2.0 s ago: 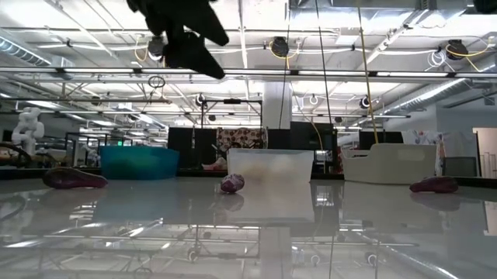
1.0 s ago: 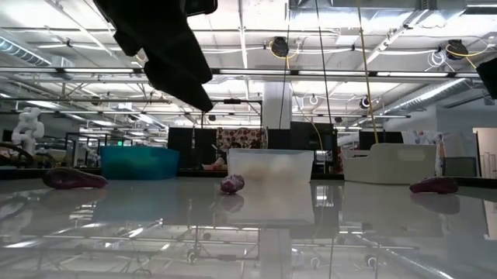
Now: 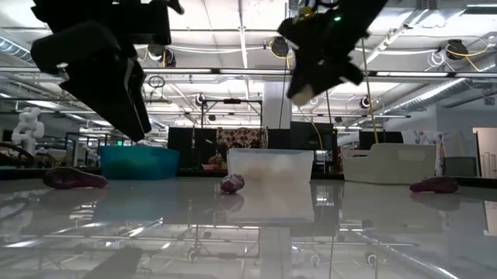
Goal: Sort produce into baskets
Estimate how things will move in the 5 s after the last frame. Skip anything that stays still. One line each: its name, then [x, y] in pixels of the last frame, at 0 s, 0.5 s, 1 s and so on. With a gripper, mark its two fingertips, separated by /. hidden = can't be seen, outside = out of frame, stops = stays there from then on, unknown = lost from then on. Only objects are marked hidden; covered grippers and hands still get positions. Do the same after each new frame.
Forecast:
small white produce piece: [302, 95] [289, 114] [283, 155] [280, 164] stops
robot's left gripper: [149, 132]/[142, 139] [166, 123]/[163, 135] [196, 131]/[203, 135] [206, 154]/[224, 147] [224, 189]/[249, 182] [225, 197]/[238, 199] [260, 176]/[267, 176] [280, 165]/[283, 164] [273, 165]/[263, 179] [253, 186]/[238, 198] [249, 192]/[244, 195]
robot's right gripper: [291, 97]/[301, 101] [280, 111]/[291, 113] [284, 126]/[296, 125] [307, 91]/[316, 96] [368, 89]/[374, 102] [373, 64]/[378, 86] [384, 59]/[386, 83] [390, 71]/[390, 89] stops

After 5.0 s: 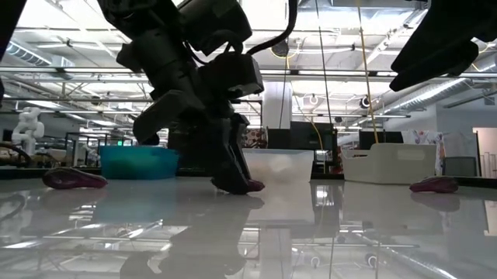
mottled purple eggplant: [238, 184] [325, 112] [363, 115] hidden hidden hidden hidden hidden hidden hidden hidden
small purple eggplant: [435, 185] [435, 185] [435, 185] [435, 185] [435, 185] [435, 185] [435, 185] [435, 185] [435, 185] [429, 181] [415, 170]
robot's left gripper: [249, 192]/[244, 195] [332, 100]/[335, 99] [380, 109]/[383, 108] [379, 122]/[386, 120] [367, 107]/[380, 99] [286, 69]/[293, 59] [236, 43]/[231, 37] [234, 29]/[237, 17] [207, 48]/[211, 42] [170, 58]/[176, 48] [169, 58]/[174, 46]
robot's right gripper: [391, 72]/[390, 89] [408, 79]/[401, 90] [406, 85]/[404, 84] [408, 87]/[407, 86] [411, 89]/[410, 89] [423, 105]/[421, 105] [440, 154]/[434, 142] [432, 179]/[419, 169] [427, 180]/[414, 176] [436, 197]/[426, 193] [413, 178]/[410, 178]

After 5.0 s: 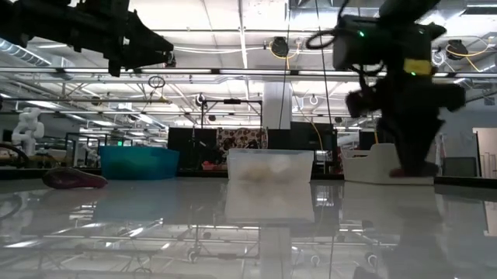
small purple eggplant: [415, 170] [355, 114] hidden hidden hidden hidden hidden hidden hidden hidden hidden
dark purple eggplant: [74, 179] [74, 179] [74, 179] [74, 179] [74, 179] [74, 179] [74, 179] [92, 173] [192, 134] [301, 101] [370, 132]
robot's left gripper: [169, 58]/[174, 46] [169, 58]/[174, 46] [169, 58]/[174, 48] [169, 58]/[174, 47] [169, 59]/[174, 47] [169, 60]/[175, 48] [169, 61]/[174, 50] [169, 61]/[174, 50] [169, 64]/[174, 53] [169, 64]/[174, 53] [168, 69]/[173, 58]
robot's right gripper: [413, 178]/[410, 178] [350, 114]/[351, 113] [374, 129]/[378, 127] [357, 127]/[366, 126] [239, 67]/[245, 78] [126, 108]/[135, 116] [69, 171]/[81, 177] [77, 194]/[83, 196] [193, 127]/[193, 129] [310, 94]/[311, 94] [373, 127]/[375, 126]

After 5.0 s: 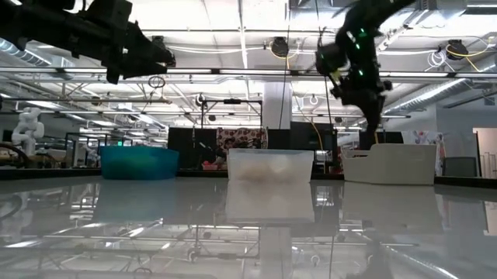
dark purple eggplant: [370, 132] [384, 144] hidden hidden hidden hidden hidden hidden hidden hidden hidden
dark purple eggplant: hidden hidden hidden hidden hidden hidden hidden hidden [362, 91] [332, 89] [360, 114]
robot's right gripper: [373, 127]/[375, 126] [389, 137]/[393, 134] [393, 112]/[401, 111] [481, 136]/[488, 143] outside outside outside [480, 145]/[481, 149] [344, 93]/[346, 95] [321, 94]/[323, 95] [360, 116]/[363, 115]

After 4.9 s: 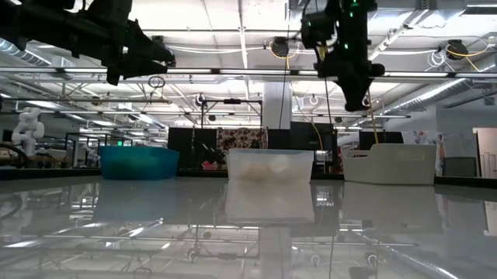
dark purple eggplant: [356, 106] [372, 136] hidden hidden hidden hidden hidden hidden hidden hidden hidden
long purple eggplant: hidden hidden hidden hidden hidden hidden hidden hidden hidden [180, 132] [306, 90]
robot's right gripper: [353, 111]/[355, 110] [371, 137]/[375, 135] [383, 133]/[390, 130] [291, 111]/[298, 116] [182, 56]/[186, 70] outside outside outside [21, 200]/[23, 200] [228, 117]/[228, 117] [329, 68]/[330, 68]

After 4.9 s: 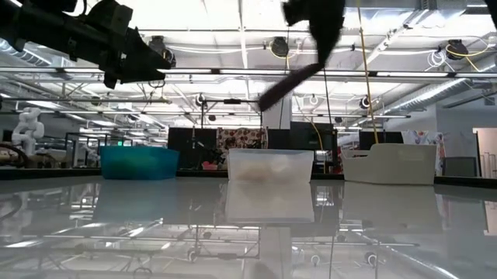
long purple eggplant: [289, 85] [377, 109] [386, 144] hidden hidden hidden hidden hidden hidden hidden hidden
robot's left gripper: [166, 76]/[171, 66] [166, 77]/[171, 66] [166, 77]/[172, 66] [166, 80]/[172, 69] [166, 79]/[172, 68] [166, 79]/[172, 68] [167, 82]/[173, 71] [170, 80]/[175, 70] [163, 73]/[168, 63] [156, 72]/[157, 60] [138, 72]/[138, 61]
robot's right gripper: [317, 71]/[317, 71] [399, 92]/[400, 91] [406, 133]/[409, 131] [402, 126]/[408, 121] [358, 93]/[366, 95] [317, 69]/[320, 78] [338, 38]/[337, 49] [359, 39]/[354, 55] [373, 78]/[372, 80] [367, 70]/[366, 70] [369, 84]/[369, 85]

